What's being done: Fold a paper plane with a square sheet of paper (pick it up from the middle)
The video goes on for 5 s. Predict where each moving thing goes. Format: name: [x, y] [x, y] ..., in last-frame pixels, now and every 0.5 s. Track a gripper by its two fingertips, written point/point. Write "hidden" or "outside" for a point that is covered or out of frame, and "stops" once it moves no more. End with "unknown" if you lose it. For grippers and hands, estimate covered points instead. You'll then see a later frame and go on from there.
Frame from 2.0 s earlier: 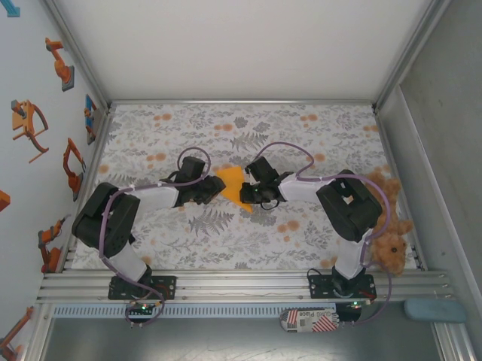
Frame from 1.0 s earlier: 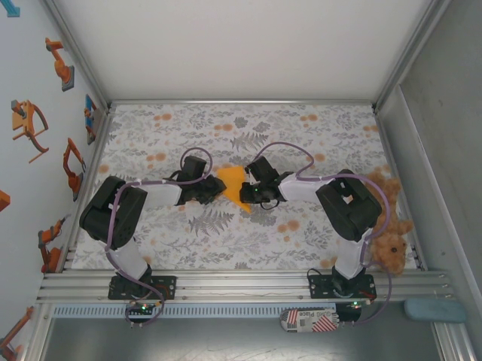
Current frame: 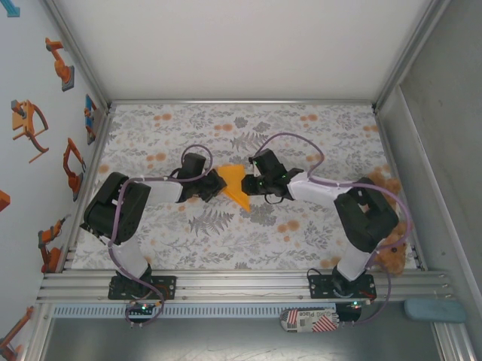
orange paper plane: [233, 185] [230, 182] [227, 180] [227, 180] [227, 179] [226, 179] stops
robot's left gripper: [226, 186]/[226, 186] [224, 180]/[224, 180] [222, 182]/[223, 181] [222, 182]/[222, 182] [222, 181]/[222, 181] [223, 180]/[224, 179] [204, 177]/[208, 170] [208, 187]/[211, 183] [216, 188]/[219, 184] [219, 187]/[222, 183] [220, 190]/[225, 185]
robot's right gripper: [244, 186]/[247, 186] [240, 193]/[245, 191] [234, 196]/[240, 193] [234, 195]/[239, 192] [234, 197]/[240, 194] [236, 197]/[239, 195] [237, 197]/[237, 197] stops

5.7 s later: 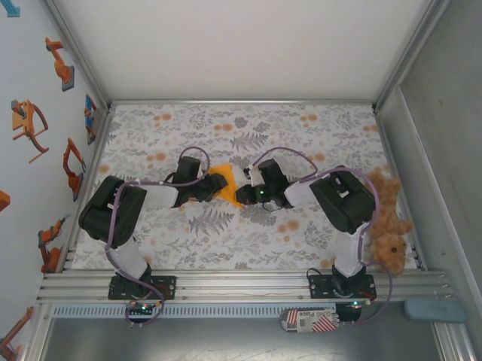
robot's left gripper: [221, 190]/[228, 185] [220, 190]/[228, 184] [220, 191]/[229, 184] [220, 192]/[231, 184] [220, 192]/[231, 184] [220, 189]/[232, 182] [217, 171]/[224, 167] [229, 180]/[231, 179] stops

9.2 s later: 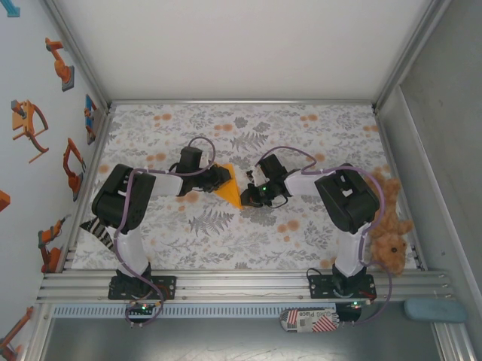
robot's right gripper: [240, 204]/[241, 204] [240, 204]/[241, 204] [240, 204]/[241, 204] [245, 201]/[248, 201] [237, 194]/[237, 194] [233, 197]/[233, 197] [234, 198]/[234, 198] [235, 200]/[235, 200] [242, 208]/[242, 208] [242, 199]/[242, 199] [236, 200]/[236, 200]

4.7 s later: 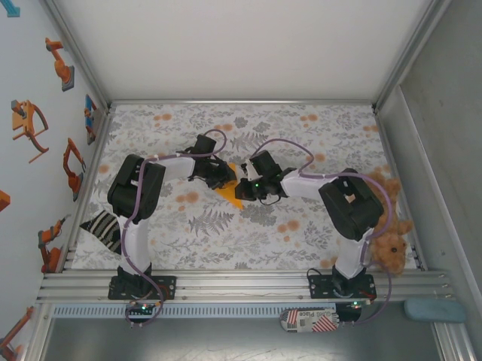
orange paper plane: [228, 184] [230, 187] [231, 189] [233, 191] stops
robot's left gripper: [234, 184]/[236, 182] [232, 177]/[236, 174] [228, 181]/[231, 180] [232, 182]/[234, 181] [232, 182]/[234, 181] [223, 176]/[225, 175] [204, 160]/[207, 159] [233, 182]/[234, 182] stops
robot's right gripper: [235, 195]/[235, 195] [237, 200]/[237, 200] [244, 207]/[244, 207] [244, 207]/[244, 207] [245, 208]/[245, 208] [245, 208]/[246, 208] [247, 208]/[247, 208] [247, 209]/[247, 209] [247, 205]/[247, 205] [236, 193]/[237, 193] [245, 206]/[245, 206]

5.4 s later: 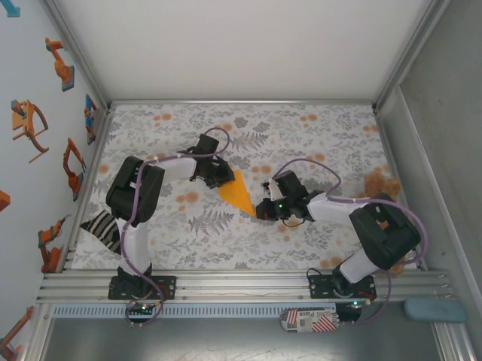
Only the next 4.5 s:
orange paper plane: [235, 191] [234, 190] [234, 190] [234, 189] [232, 153] [230, 140] [231, 133] [230, 135] [223, 143] [203, 148]
robot's left gripper: [231, 181]/[234, 181] [209, 166]/[219, 159] [206, 176]/[216, 168] [207, 176]/[217, 168] [218, 156]/[226, 148] [231, 148]/[235, 145] [235, 145]/[237, 143] [237, 142]/[238, 141] [226, 153]/[226, 152] [203, 158]/[203, 158]
robot's right gripper: [255, 214]/[255, 214] [240, 180]/[245, 181] [239, 184]/[243, 184] [239, 181]/[239, 181] [239, 146]/[239, 146] [239, 131]/[239, 131] [242, 125]/[242, 125] [242, 126]/[242, 126] [255, 136]/[258, 142] [279, 147]/[290, 150]

